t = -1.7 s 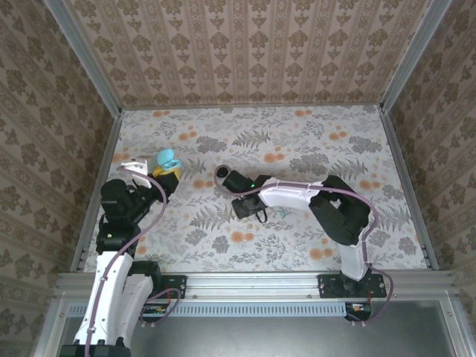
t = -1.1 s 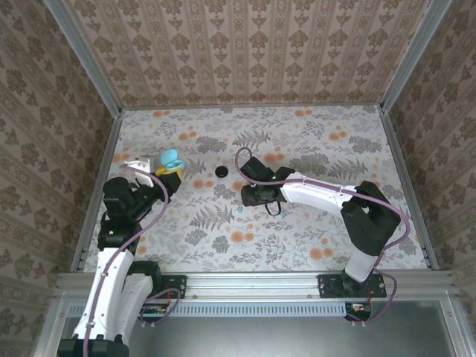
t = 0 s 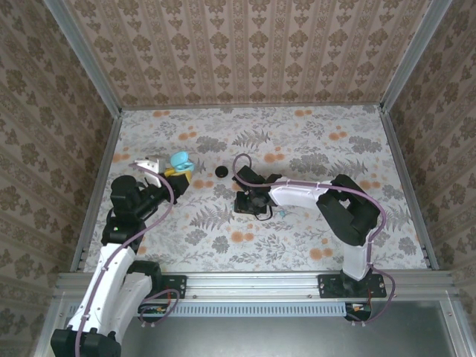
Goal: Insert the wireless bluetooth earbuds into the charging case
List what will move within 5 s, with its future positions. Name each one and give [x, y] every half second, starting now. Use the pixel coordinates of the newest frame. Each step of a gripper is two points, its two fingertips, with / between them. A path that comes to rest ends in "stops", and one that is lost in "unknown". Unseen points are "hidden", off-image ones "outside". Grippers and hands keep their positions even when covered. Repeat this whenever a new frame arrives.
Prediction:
light blue charging case: [181, 161] [183, 162] [184, 162] [191, 165] [207, 171] [230, 177] [237, 176] [241, 175] stops
robot's left gripper: [182, 170]/[188, 172] [184, 170]/[190, 172] [184, 170]/[191, 173] [185, 170]/[191, 173] [206, 178]/[211, 183] [229, 183]/[233, 190] [237, 180]/[241, 187] stops
robot's right gripper: [239, 209]/[246, 210] [232, 205]/[241, 206] [232, 206]/[240, 208] [232, 205]/[236, 206] [249, 185]/[252, 186] [269, 178]/[272, 178] [256, 181]/[259, 181] [248, 177]/[250, 177] [237, 180]/[240, 179] stops

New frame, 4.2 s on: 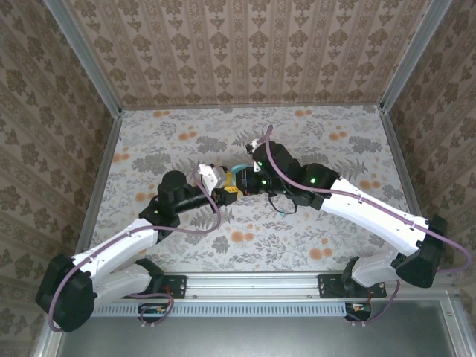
light blue charging case: [241, 175] [241, 176] [242, 176] [242, 176] [240, 174] [234, 173] [232, 175] [232, 176] stops
light blue earbud: hidden hidden hidden hidden [236, 180] [230, 179] [229, 180] stops
robot's left gripper: [238, 179]/[242, 187] [238, 180]/[242, 187] [238, 180]/[242, 188] [239, 180]/[243, 188] [238, 178]/[242, 186] [231, 177]/[236, 183] [229, 180]/[234, 187] [228, 181]/[233, 187] stops
robot's right gripper: [238, 179]/[241, 179] [240, 178]/[243, 178] [236, 179]/[241, 178] [233, 179]/[243, 178] [248, 170]/[258, 169] [281, 182]/[290, 183] [280, 209]/[286, 209] [276, 218]/[277, 218] [280, 219]/[280, 219] [285, 207]/[285, 207] [286, 200]/[286, 199]

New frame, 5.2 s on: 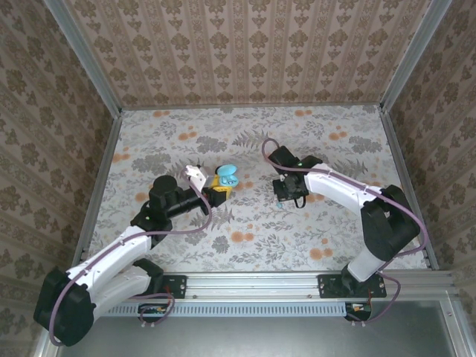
light blue charging case: [228, 176] [228, 176] [228, 177] [228, 178] [228, 178] [228, 178] [231, 178] [236, 179] [238, 180] stops
light blue earbud: [225, 181] [225, 182] [225, 182] [225, 183] [225, 183] [225, 183] [227, 184] [231, 184] stops
light blue earbud: [280, 205] hidden hidden hidden hidden hidden hidden [244, 184] stops
robot's left gripper: [225, 181]/[230, 187] [225, 181]/[230, 187] [226, 182]/[231, 188] [226, 183]/[230, 189] [225, 183]/[230, 189] [225, 183]/[229, 189] [227, 183]/[232, 190] [233, 184]/[236, 191] [236, 185]/[238, 192] stops
robot's right gripper: [283, 195]/[287, 195] [277, 203]/[283, 198] [275, 205]/[281, 200] [277, 206]/[283, 201] [277, 206]/[281, 202] [278, 202]/[280, 201] [267, 186]/[269, 185] [248, 183]/[250, 182] [243, 181]/[244, 180] stops

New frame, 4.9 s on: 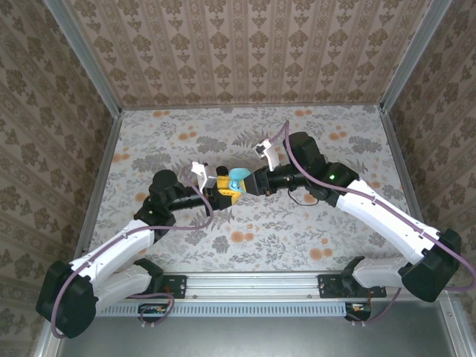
light blue charging case: [239, 179] [239, 179] [240, 180] [240, 181] [241, 182] [240, 183] [239, 178] [237, 177] [265, 189] [265, 204] [266, 208]
robot's left gripper: [237, 185]/[239, 192] [238, 185]/[240, 192] [238, 183]/[240, 191] [239, 185]/[241, 193] [239, 184]/[241, 192] [238, 183]/[241, 191] [238, 178]/[241, 186] [234, 178]/[239, 188] [212, 183]/[225, 200] [200, 187]/[216, 200] [186, 182]/[205, 191]
robot's right gripper: [241, 184]/[246, 181] [242, 183]/[248, 180] [244, 180]/[251, 176] [258, 162]/[264, 160] [245, 166]/[252, 166] [247, 175]/[254, 176] [238, 180]/[244, 182] [236, 179]/[238, 180] [262, 190]/[266, 192] [261, 207]/[266, 209] [270, 196]/[285, 200]

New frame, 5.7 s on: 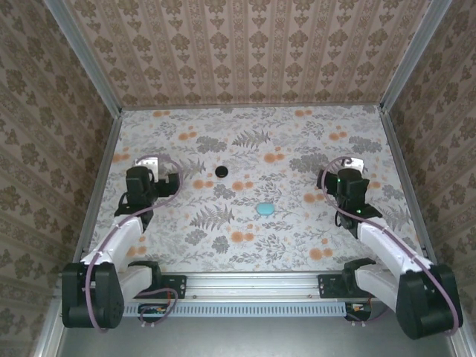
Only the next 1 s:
robot's right gripper: [327, 171]/[354, 177] [325, 164]/[352, 167] [322, 164]/[347, 166]

